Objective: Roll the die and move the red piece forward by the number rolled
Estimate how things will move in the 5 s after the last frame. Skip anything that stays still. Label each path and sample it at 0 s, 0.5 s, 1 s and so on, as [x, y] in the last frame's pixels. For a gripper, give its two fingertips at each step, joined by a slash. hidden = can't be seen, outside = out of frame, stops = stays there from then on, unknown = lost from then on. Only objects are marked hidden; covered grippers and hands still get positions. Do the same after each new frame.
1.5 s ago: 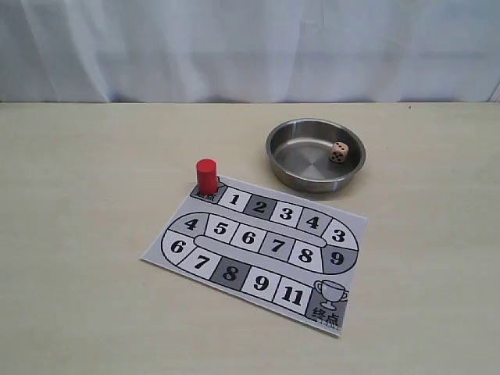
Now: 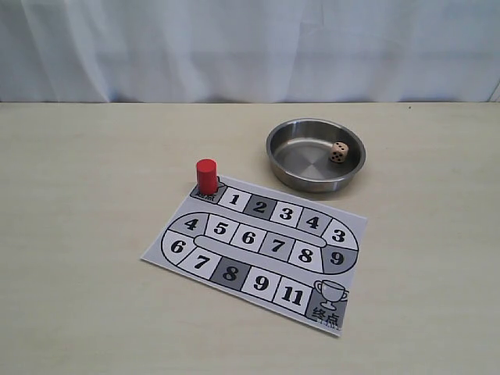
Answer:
robot's right gripper: outside outside [429, 73]/[455, 67] [363, 90]/[387, 83] [339, 107]/[371, 96] [318, 135]/[338, 113] [320, 155]/[333, 129] [330, 162]/[341, 136] [328, 166]/[344, 142] [323, 162]/[342, 140] [322, 161]/[343, 140]

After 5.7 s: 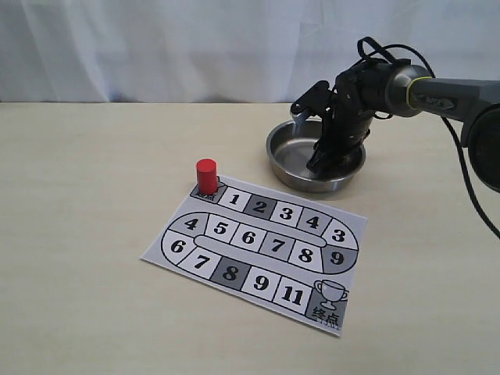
wooden die: hidden hidden [330, 138] [382, 157] [447, 180] [483, 202] [393, 222] [295, 257] [290, 266] [284, 276] [282, 280]
robot's right gripper: [327, 164]/[344, 148] [329, 164]/[344, 149] [322, 147]/[340, 134] [341, 165]/[363, 155] [439, 189]/[470, 183] [484, 191]/outside [415, 195]/[457, 198] [414, 198]/[455, 199] [414, 198]/[455, 199] [349, 190]/[386, 184] [238, 152]/[277, 139]

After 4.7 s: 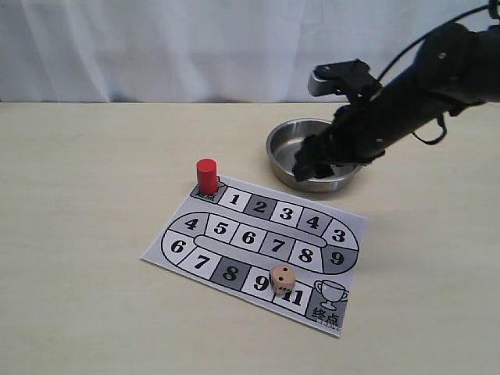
red cylinder game piece: [207, 177] [207, 177] [207, 177] [207, 177] [208, 177] [207, 165] [221, 166] [232, 181] [233, 174] [242, 180] [254, 190]
robot's right gripper: [297, 176]/[334, 164] [217, 153]/[255, 140] [184, 151]/[221, 137] [181, 167]/[216, 152] [183, 176]/[217, 161] [190, 172]/[210, 163] [205, 171]/[225, 160] [218, 183]/[238, 174] [218, 177]/[238, 168] [228, 184]/[249, 176] [240, 177]/[262, 169]

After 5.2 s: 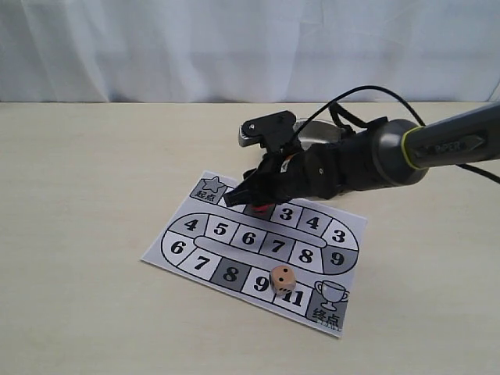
robot's right gripper: [244, 191]/[265, 183] [245, 196]/[265, 189] [244, 195]/[265, 188] [244, 195]/[265, 187] [238, 196]/[270, 184] [235, 170]/[269, 159] [248, 161]/[268, 154] [337, 179]/[340, 179] [450, 204]/[453, 204] [457, 197]/[460, 196] [491, 137]/[495, 137]

